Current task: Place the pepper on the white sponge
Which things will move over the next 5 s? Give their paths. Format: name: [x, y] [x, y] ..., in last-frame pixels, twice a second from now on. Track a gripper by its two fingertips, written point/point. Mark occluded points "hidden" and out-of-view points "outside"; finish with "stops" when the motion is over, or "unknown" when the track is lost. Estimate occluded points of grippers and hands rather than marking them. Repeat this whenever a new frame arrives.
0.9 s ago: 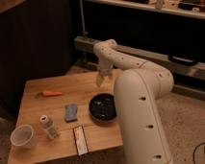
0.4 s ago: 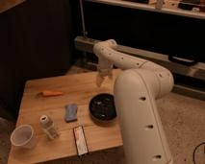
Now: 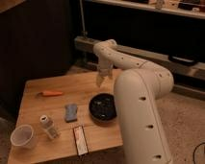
robot's right gripper: [97, 85]/[109, 78] [97, 85]/[109, 78] [97, 85]/[109, 78] [98, 85]/[108, 77] [97, 84]/[106, 75] [93, 83]/[101, 73] [80, 84]/[84, 72] [72, 89]/[74, 76] [65, 91]/[66, 77] [61, 94]/[61, 80] [58, 95]/[59, 83]

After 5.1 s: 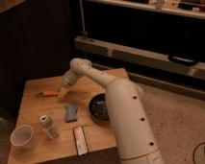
orange pepper with green stem: [50, 94] [50, 94] [50, 94] [51, 92] [53, 91] [57, 90] [71, 95] [68, 109] [63, 117] [66, 113] [67, 113]
robot's right gripper: [58, 96]/[59, 83] [56, 98]/[56, 86] [56, 98]/[56, 88] [56, 95]/[56, 91] [58, 94]/[58, 90] [66, 88]/[66, 84] [79, 94]/[79, 90] [77, 107]/[76, 102] [73, 114]/[72, 109] [74, 111]/[73, 106] [76, 114]/[74, 102]

